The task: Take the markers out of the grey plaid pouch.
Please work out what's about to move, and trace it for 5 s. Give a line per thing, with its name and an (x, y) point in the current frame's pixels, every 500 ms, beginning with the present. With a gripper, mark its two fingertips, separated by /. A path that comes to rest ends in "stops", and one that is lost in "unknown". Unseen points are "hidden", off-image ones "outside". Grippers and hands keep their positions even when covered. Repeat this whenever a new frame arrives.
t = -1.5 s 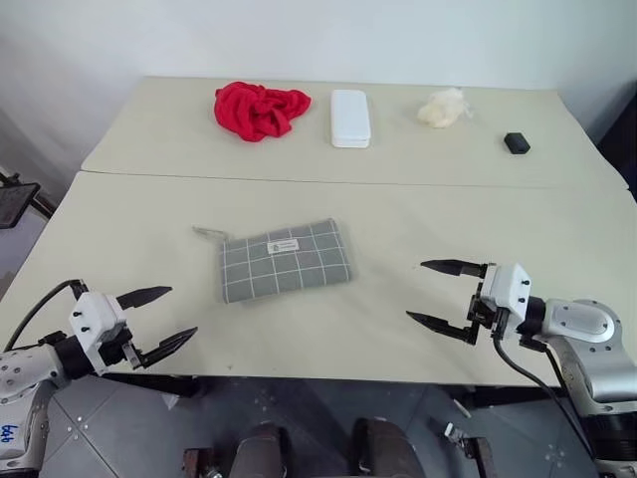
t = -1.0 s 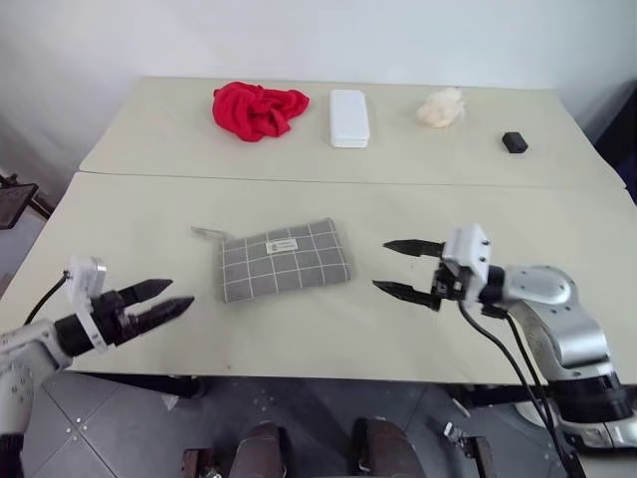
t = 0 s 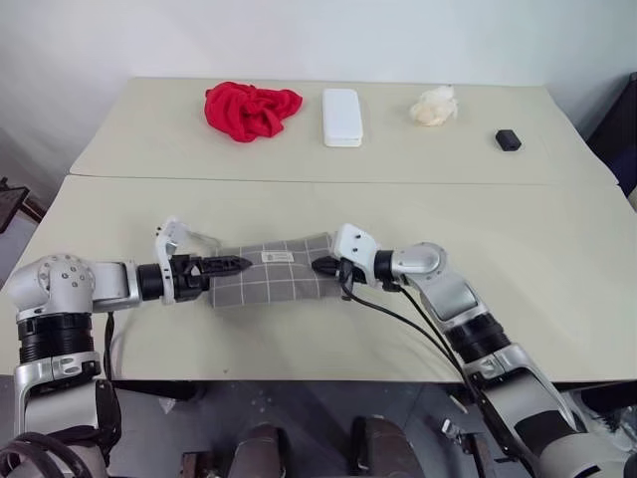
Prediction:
grey plaid pouch: (275, 271) (284, 283) (293, 295) (295, 297) (295, 297) (295, 297) (294, 298) (293, 297) (292, 282) (301, 243) (316, 250)
left gripper: (253, 263)/(246, 268) (251, 270)/(243, 279) (249, 277)/(240, 290) (258, 284)/(248, 293) (266, 286)/(256, 293) (271, 288)/(261, 293) (264, 283)/(255, 288) (263, 288)/(254, 292) (252, 279)/(256, 283) (267, 256)/(273, 260) (278, 259)/(282, 269)
right gripper: (311, 263)/(314, 268) (331, 282)/(333, 286) (352, 302)/(353, 305) (356, 304)/(357, 307) (356, 303)/(357, 306) (355, 302)/(356, 305) (355, 303)/(356, 306) (355, 304)/(356, 307) (369, 312)/(370, 315) (395, 302)/(396, 306) (395, 255)/(390, 283)

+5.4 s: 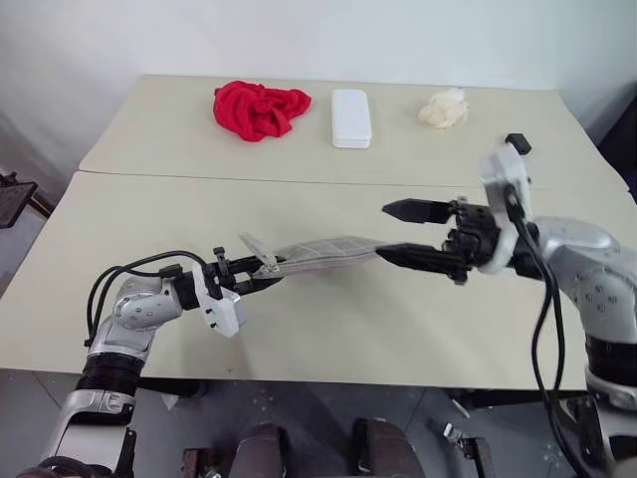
grey plaid pouch: (324, 254) (326, 250) (325, 247) (322, 244) (318, 240) (317, 239) (314, 239) (299, 232) (296, 245) (304, 232) (318, 230)
left gripper: (285, 261)/(286, 275) (283, 257)/(284, 273) (282, 255)/(285, 271) (282, 254)/(284, 268) (282, 252)/(284, 266) (282, 249)/(285, 262) (283, 249)/(286, 261) (272, 246)/(277, 255) (263, 258)/(269, 264) (266, 243)/(273, 253) (279, 239)/(286, 252)
right gripper: (381, 209)/(374, 250) (316, 225)/(297, 251) (286, 233)/(265, 252) (281, 236)/(269, 248) (276, 238)/(273, 243) (265, 242)/(263, 247) (286, 230)/(283, 234) (356, 198)/(356, 202) (397, 194)/(397, 198) (455, 200)/(449, 210) (425, 199)/(422, 207)

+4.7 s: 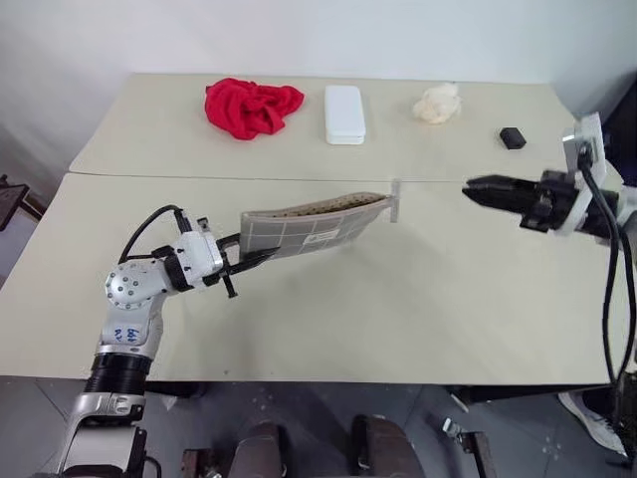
grey plaid pouch: (314, 225) (321, 233) (329, 244) (336, 263) (334, 266) (334, 265) (334, 264) (339, 259) (339, 253) (338, 251) (334, 246)
left gripper: (273, 235)/(281, 248) (284, 241)/(290, 255) (294, 251)/(299, 265) (301, 275)/(304, 291) (297, 273)/(300, 289) (297, 269)/(300, 292) (296, 260)/(303, 296) (294, 244)/(308, 293) (290, 237)/(310, 284) (289, 234)/(308, 277) (291, 233)/(305, 264)
right gripper: (466, 182)/(462, 191) (397, 211)/(395, 217) (338, 240)/(337, 244) (318, 269)/(317, 276) (317, 270)/(312, 279) (317, 266)/(310, 280) (318, 259)/(310, 280) (324, 251)/(314, 278) (324, 249)/(314, 273) (323, 248)/(313, 268) (322, 246)/(313, 263)

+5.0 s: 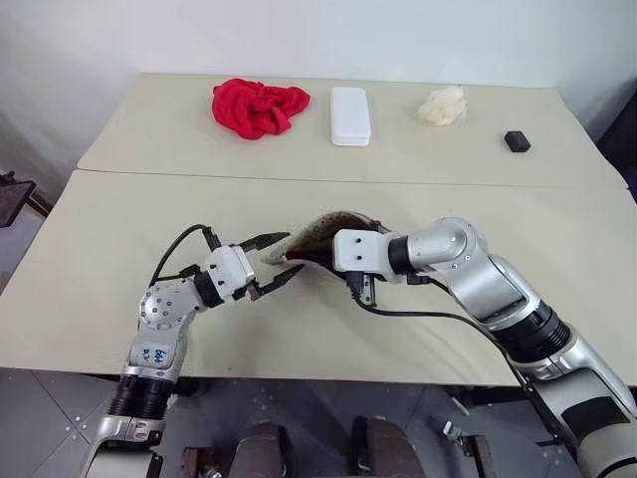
grey plaid pouch: (334, 246) (333, 249) (332, 251) (336, 246) (344, 234) (339, 241) (335, 243) (337, 243) (340, 245) (344, 247) (360, 261)
black marker with red cap: hidden hidden hidden hidden hidden hidden hidden hidden hidden (504, 250) (527, 278)
left gripper: (291, 233)/(305, 264) (295, 245)/(304, 264) (299, 257)/(304, 265) (302, 252)/(306, 258) (304, 240)/(310, 246) (306, 248)/(311, 254) (307, 250)/(311, 255) (305, 248)/(310, 253) (303, 249)/(307, 255) (300, 251)/(304, 257) (312, 259)/(316, 264)
right gripper: (322, 246)/(313, 263) (316, 249)/(308, 264) (309, 251)/(304, 265) (315, 246)/(312, 258) (329, 233)/(327, 243) (315, 243)/(313, 251) (311, 246)/(309, 252) (356, 246)/(353, 253) (426, 250)/(422, 258) (496, 253)/(490, 263) (542, 269)/(524, 290)

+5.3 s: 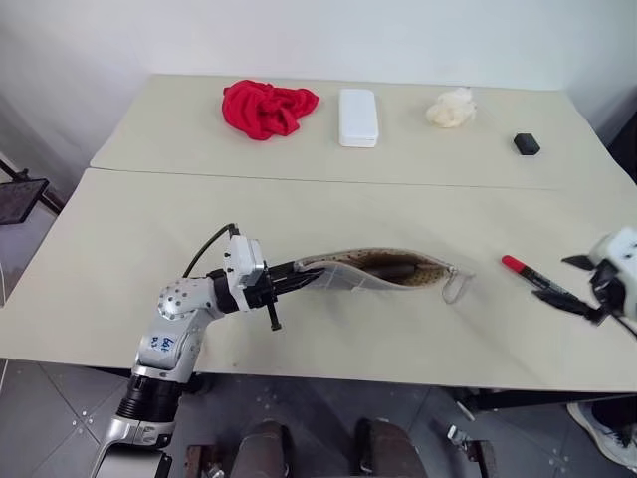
grey plaid pouch: (373, 270) (375, 273) (377, 275) (376, 275) (365, 268) (355, 261) (350, 256) (359, 273) (339, 249) (308, 236) (284, 242)
left gripper: (321, 264)/(325, 269) (325, 266)/(329, 272) (329, 269)/(333, 274) (331, 270)/(335, 276) (328, 274)/(332, 280) (325, 277)/(329, 283) (317, 270)/(322, 276) (319, 281)/(323, 286) (308, 270)/(312, 275) (269, 244)/(273, 249) (248, 258)/(251, 266)
right gripper: (561, 260)/(532, 292) (492, 264)/(473, 286) (423, 268)/(415, 280) (372, 267)/(371, 274) (356, 261)/(354, 272) (340, 256)/(336, 271) (339, 251)/(335, 268) (363, 265)/(357, 284) (358, 238)/(354, 271) (372, 222)/(363, 262) (397, 228)/(387, 268)

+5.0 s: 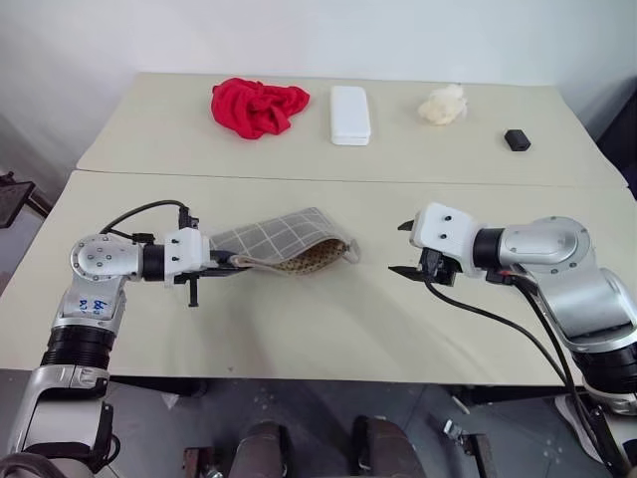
grey plaid pouch: (284, 242) (321, 219) (376, 256) (395, 266) (396, 269) (390, 276) (378, 286) (372, 280) (365, 273) (356, 272) (347, 270)
left gripper: (248, 258)/(251, 266) (273, 215)/(277, 220) (325, 251)/(330, 256) (345, 263)/(350, 268) (351, 267)/(356, 272) (349, 275)/(353, 280) (345, 286)/(348, 291) (345, 285)/(349, 291) (346, 284)/(350, 290) (342, 288)/(346, 294) (338, 293)/(342, 298)
right gripper: (397, 228)/(387, 268) (418, 230)/(408, 272) (480, 229)/(472, 272) (445, 228)/(448, 272) (408, 254)/(408, 269) (396, 269)/(395, 276) (388, 280)/(386, 290) (373, 274)/(371, 287) (357, 267)/(355, 282) (346, 268)/(345, 282) (336, 269)/(336, 283)

